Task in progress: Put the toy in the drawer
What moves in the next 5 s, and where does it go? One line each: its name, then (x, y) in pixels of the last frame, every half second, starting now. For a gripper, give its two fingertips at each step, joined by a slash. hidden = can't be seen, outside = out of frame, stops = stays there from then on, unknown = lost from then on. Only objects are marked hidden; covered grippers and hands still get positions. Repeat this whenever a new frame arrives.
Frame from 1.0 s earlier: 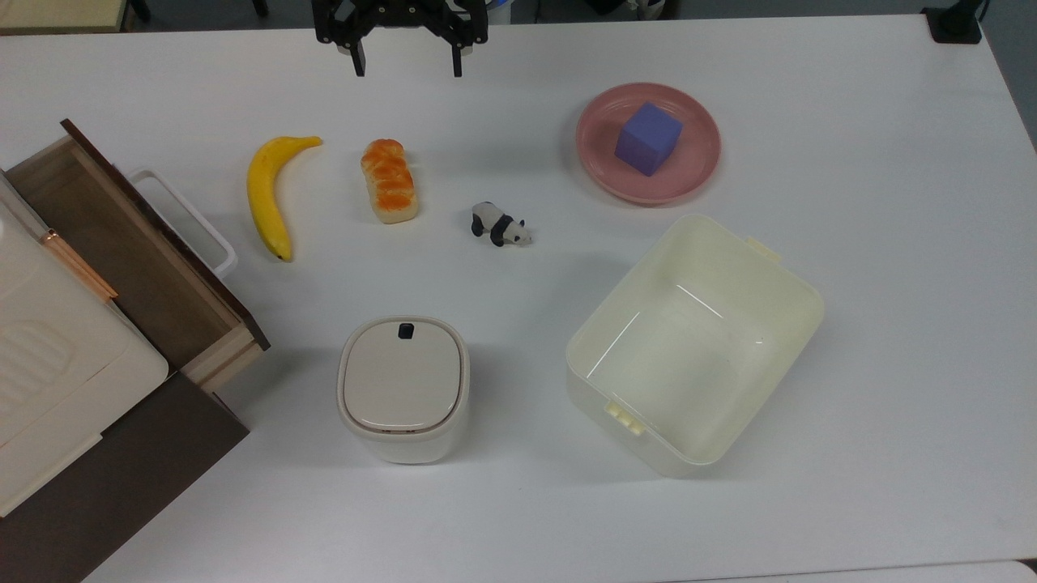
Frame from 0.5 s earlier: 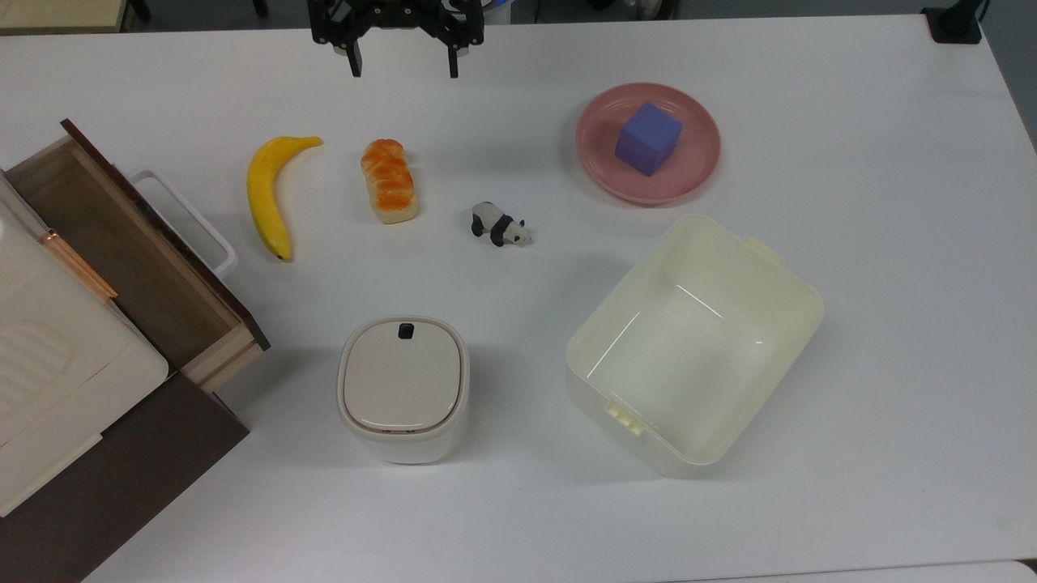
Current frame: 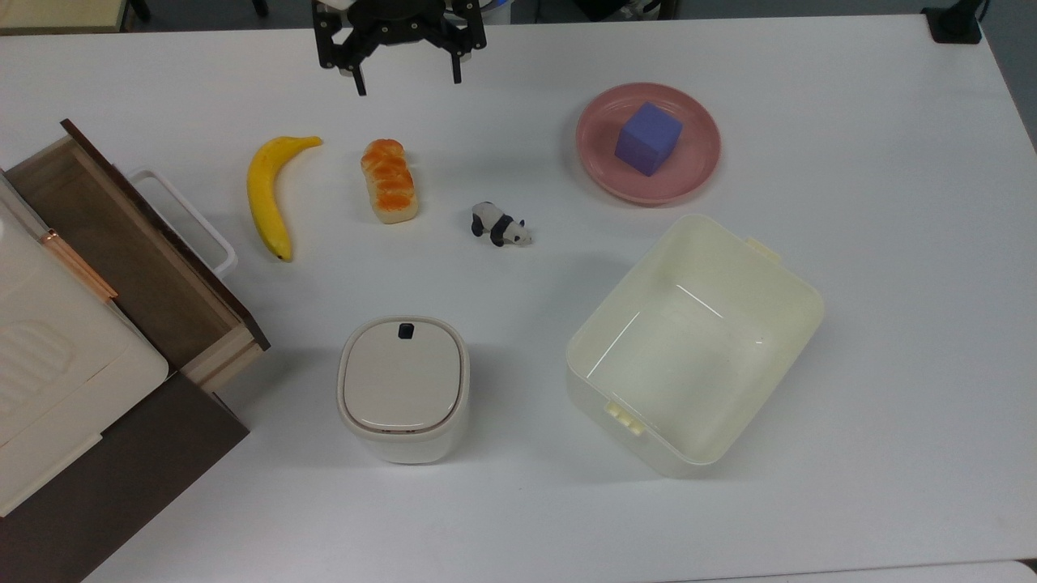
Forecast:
toy panda: (501, 225) (501, 225) (501, 225) (501, 225) (476, 222) (334, 188) (150, 163) (63, 199) (108, 239) (112, 249) (113, 253)
gripper: (365, 86)/(452, 76) (408, 135)/(481, 106) (441, 187)/(498, 149) (463, 228)/(499, 199) (462, 231)/(485, 214) (323, 180)/(358, 167) (106, 152)/(151, 151) (25, 185)/(72, 188) (16, 186)/(101, 191) (128, 217)/(210, 215) (284, 181)/(374, 174)

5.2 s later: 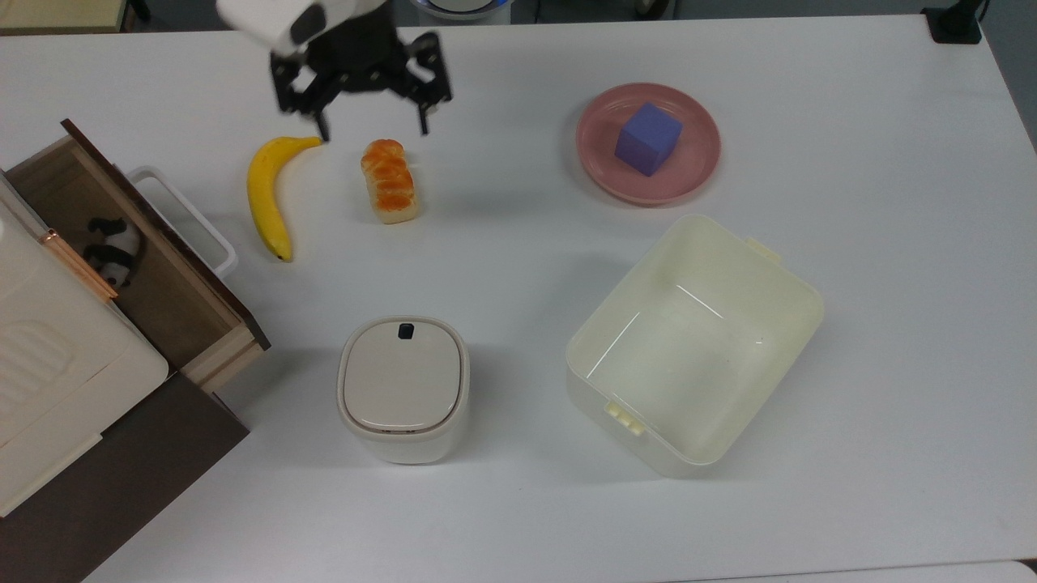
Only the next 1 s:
gripper: (331, 132)/(421, 126) (392, 81)/(482, 77) (375, 79)/(465, 78)

